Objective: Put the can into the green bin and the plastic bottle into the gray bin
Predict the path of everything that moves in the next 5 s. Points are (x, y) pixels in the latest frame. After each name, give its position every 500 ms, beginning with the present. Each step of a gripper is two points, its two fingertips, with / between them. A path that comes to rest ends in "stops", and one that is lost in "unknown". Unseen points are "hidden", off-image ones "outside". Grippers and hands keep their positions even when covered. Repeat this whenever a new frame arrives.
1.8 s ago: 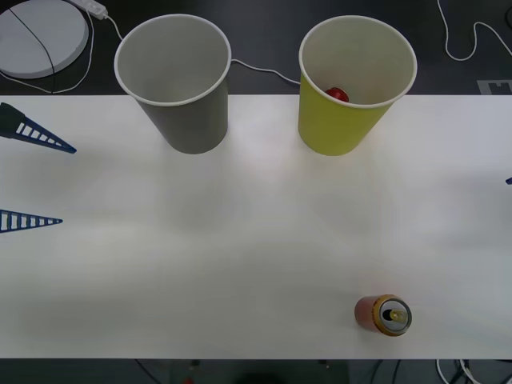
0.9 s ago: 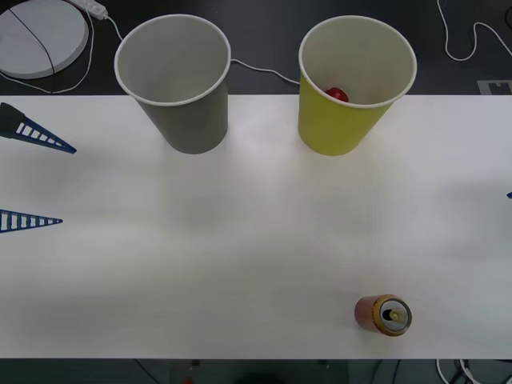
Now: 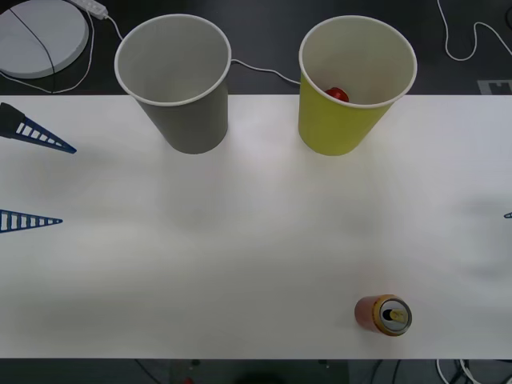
red and gold drink can: (383, 314) (383, 314) (383, 314) (383, 314) (383, 314) (383, 314) (383, 314) (385, 314) (399, 302) (421, 277) (444, 249)
robot's right gripper: outside/(506, 220) (502, 319)/(487, 256) (474, 349)/(461, 285) (438, 350)/(431, 288) (409, 349)/(406, 288) (383, 348)/(383, 286) (372, 347)/(373, 287) (372, 323)/(372, 308) (379, 314)/(378, 299) (403, 285)/(402, 269) (417, 255)/(418, 240)

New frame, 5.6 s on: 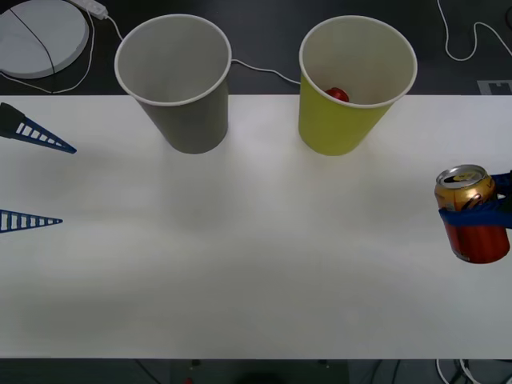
red and gold drink can: (472, 214) (488, 149) (486, 88) (450, 41) (402, 32) (381, 27) (352, 89) (354, 102) stops
robot's right gripper: (443, 207)/(448, 197) (470, 152)/(476, 143) (462, 86)/(468, 78) (417, 42)/(424, 36) (373, 35)/(381, 28) (353, 31)/(361, 23) (344, 43)/(374, 12) (385, 22)/outside (433, 47)/(438, 1) (452, 129)/(445, 72) (464, 196)/(451, 127)

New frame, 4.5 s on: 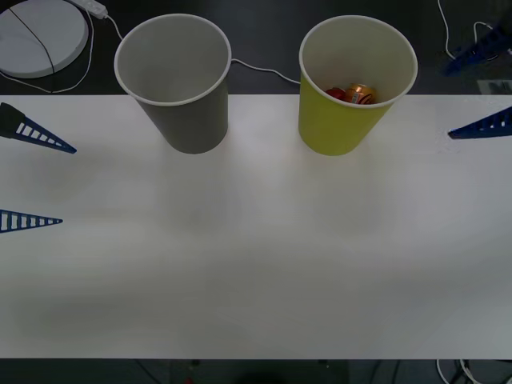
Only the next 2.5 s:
robot's right gripper: (453, 136)/(445, 78) (465, 199)/(452, 130) (491, 237)/(475, 164) (495, 255)/(483, 183) (493, 256)/(481, 185) (493, 252)/(482, 181)

